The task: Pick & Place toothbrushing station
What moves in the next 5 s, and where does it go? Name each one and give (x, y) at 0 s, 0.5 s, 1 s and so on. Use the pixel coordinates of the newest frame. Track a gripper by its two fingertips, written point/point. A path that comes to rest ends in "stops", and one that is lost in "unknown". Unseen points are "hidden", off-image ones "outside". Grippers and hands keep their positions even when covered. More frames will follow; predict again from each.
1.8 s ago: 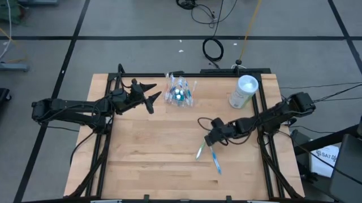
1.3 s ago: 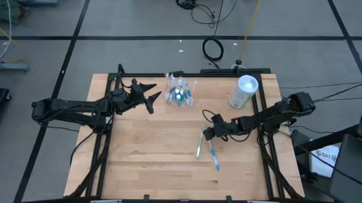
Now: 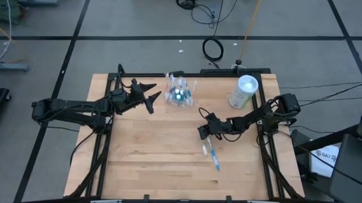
green and white toothbrush: (203, 140) (196, 134) (189, 125) (186, 121) (185, 121) (185, 120) (178, 106) (169, 90) (166, 84) (168, 85) (168, 86)
blue and white toothbrush: (213, 154) (218, 152) (221, 151) stops
robot's left gripper: (157, 84)/(162, 91) (157, 84)/(162, 91) (165, 99)/(167, 106) (179, 107)/(179, 114) (187, 113)/(186, 121) (187, 116)/(186, 119) (184, 112)/(184, 113) (167, 84)/(167, 84) (165, 80)/(166, 81) (166, 85)/(168, 86) (164, 87)/(167, 89)
robot's right gripper: (198, 129)/(199, 128) (193, 125)/(193, 125) (189, 114)/(189, 114) (184, 113)/(184, 113) (184, 112)/(184, 112) (184, 113)/(184, 113) (183, 115)/(184, 111) stops

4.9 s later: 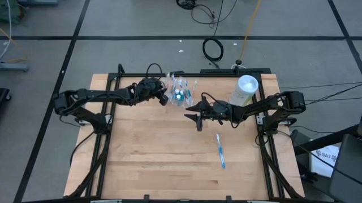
blue and white toothbrush: (221, 151) (221, 151) (221, 151) (221, 151) (221, 151) (221, 151) (221, 151) (221, 151) (222, 151) (217, 144) (193, 109)
robot's left gripper: (164, 86)/(167, 89) (164, 88)/(165, 89) (164, 88)/(166, 89) (162, 87)/(166, 92) (158, 85)/(162, 90) (158, 83)/(163, 88) (159, 80)/(164, 86) (161, 76)/(165, 81) (161, 75)/(165, 80) (161, 75)/(165, 80) (164, 79)/(168, 85)
robot's right gripper: (184, 114)/(186, 109) (184, 114)/(186, 109) (184, 115)/(186, 110) (184, 116)/(186, 111) (185, 118)/(186, 113) (194, 132)/(196, 127) (215, 142)/(219, 139) (215, 142)/(219, 139) (219, 141)/(222, 139) (210, 137)/(210, 136) (191, 107)/(191, 107)

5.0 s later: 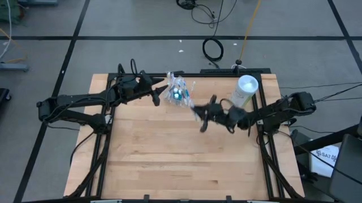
blue and white toothbrush: (193, 109) (185, 91) (181, 88) (182, 92) stops
robot's left gripper: (164, 79)/(168, 85) (164, 79)/(168, 85) (167, 85)/(170, 92) (167, 85)/(170, 92) (165, 85)/(168, 92) (149, 88)/(151, 95) (141, 94)/(142, 102) (137, 98)/(139, 106) (139, 104)/(140, 112) (141, 107)/(142, 114) (142, 109)/(143, 116)
robot's right gripper: (191, 107)/(191, 107) (189, 86)/(189, 86) (181, 85)/(181, 84) (182, 91)/(183, 89) (186, 93)/(189, 89) (202, 100)/(204, 96) (220, 113)/(220, 113) (227, 119)/(227, 119) (228, 123)/(228, 123) stops

